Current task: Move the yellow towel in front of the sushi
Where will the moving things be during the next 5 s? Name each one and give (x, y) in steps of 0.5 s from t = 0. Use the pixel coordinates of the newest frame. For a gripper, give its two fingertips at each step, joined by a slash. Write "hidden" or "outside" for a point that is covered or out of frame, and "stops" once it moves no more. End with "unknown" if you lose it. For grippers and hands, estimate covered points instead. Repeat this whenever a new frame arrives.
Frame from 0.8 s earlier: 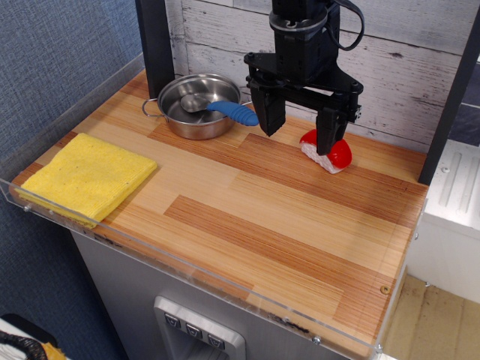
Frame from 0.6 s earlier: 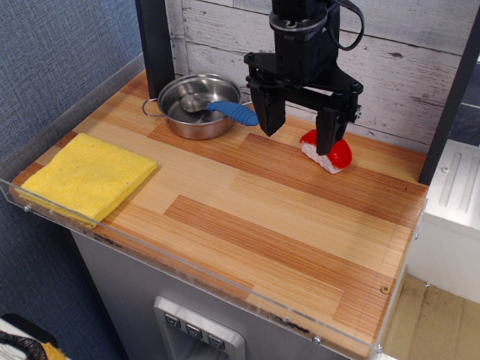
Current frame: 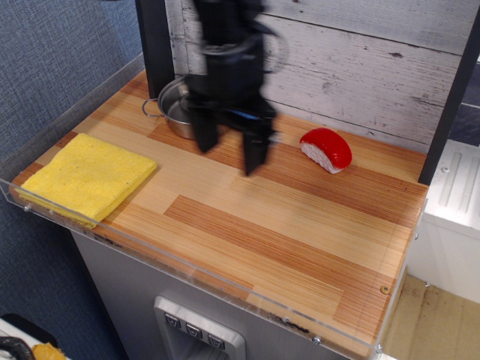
yellow towel: (88, 178) (88, 178) (88, 178) (88, 178) (96, 182) (131, 194) (181, 208) (248, 223) (306, 231) (316, 232) (316, 232)
black robot gripper: (206, 151)/(251, 174) (113, 165)/(153, 185) (90, 171)/(128, 189) (66, 176)/(103, 193) (62, 184)/(98, 201) (98, 197)/(136, 214) (148, 210)/(189, 229) (213, 222)/(258, 244) (268, 231)/(317, 253) (258, 215)/(309, 236) (227, 188)/(277, 208)

